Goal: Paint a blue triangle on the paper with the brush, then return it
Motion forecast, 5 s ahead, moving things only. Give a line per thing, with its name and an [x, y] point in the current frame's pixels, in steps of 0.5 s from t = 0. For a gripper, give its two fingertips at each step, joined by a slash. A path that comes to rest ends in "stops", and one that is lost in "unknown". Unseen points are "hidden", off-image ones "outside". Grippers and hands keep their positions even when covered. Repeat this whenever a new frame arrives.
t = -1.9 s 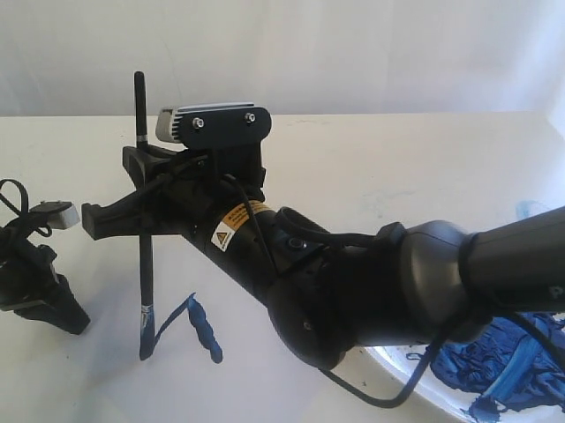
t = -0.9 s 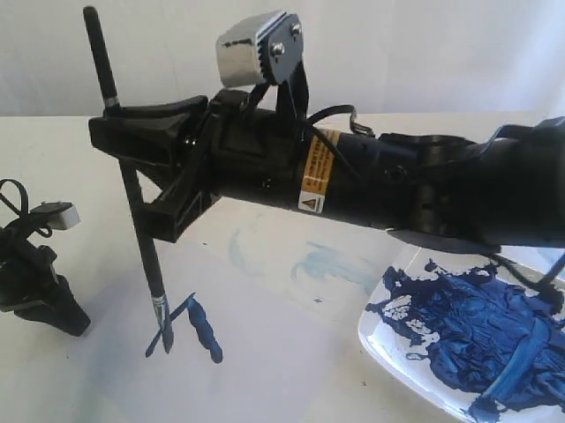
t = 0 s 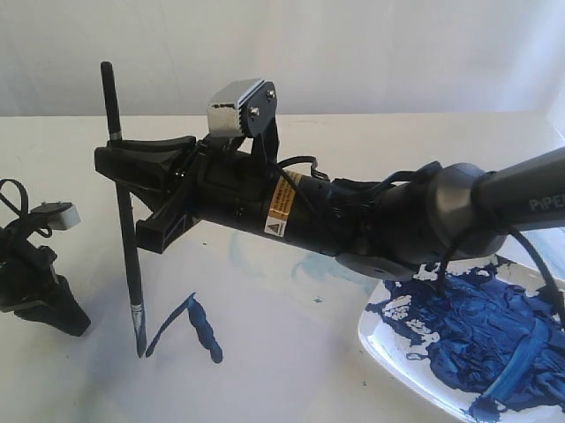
black-handled paintbrush: [125, 213] [128, 221] [130, 219] [130, 223] [134, 226] [139, 234] [143, 236] [144, 236] [154, 234] [166, 236] [177, 234]
robot's right gripper: [97, 165]/[105, 158] [101, 169]/[110, 163] [102, 167]/[110, 161] [102, 171]/[110, 165] [106, 176]/[114, 170] [106, 185]/[114, 179] [113, 187]/[121, 181] [114, 188]/[123, 183] [121, 185]/[130, 179] [130, 187]/[139, 181] [140, 187]/[149, 180]

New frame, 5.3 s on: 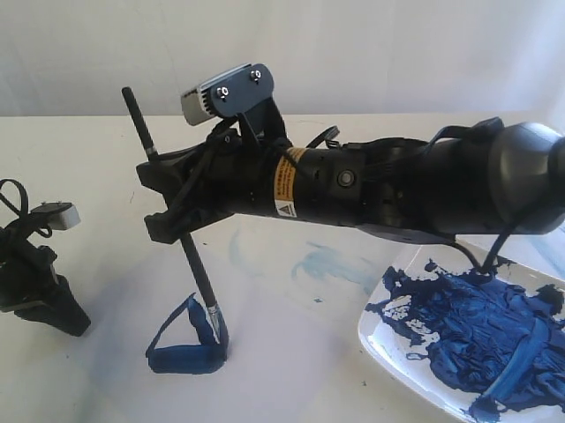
black-handled paintbrush: [183, 231] [172, 145] [327, 71] [527, 145] [532, 207] [535, 253] [544, 269] [547, 254] [526, 240] [510, 249] [497, 251]
robot's left gripper: [93, 318]/[95, 318] [93, 318]/[95, 318] [99, 313]/[101, 313] [99, 310]/[101, 310] [35, 162]/[38, 162] outside outside outside stops
robot's right gripper: [142, 177]/[151, 171] [134, 92]/[145, 85] outside outside outside outside outside outside [544, 166]/[554, 170] [524, 187]/[533, 191] [518, 204]/[528, 208]

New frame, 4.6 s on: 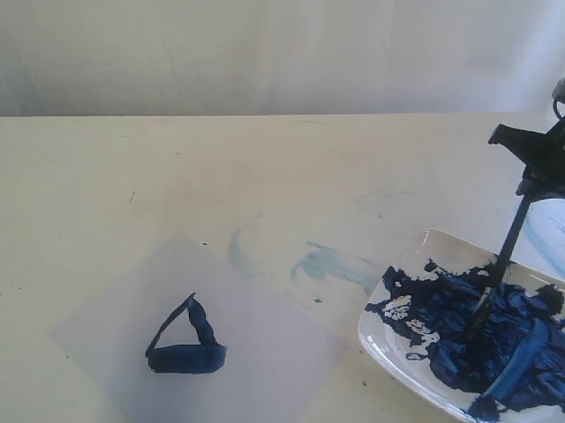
black-handled paintbrush: [507, 251] [495, 251] [482, 256] [485, 267] [484, 269] [483, 267] stops
robot's right gripper: [522, 192]/[531, 196] [518, 204]/[527, 208] [493, 189]/[502, 193] [489, 206]/[497, 209] [487, 211]/[496, 215] [486, 211]/[496, 215] [480, 207]/[500, 215] [507, 154]/[527, 161] [554, 65]/[554, 65] outside outside

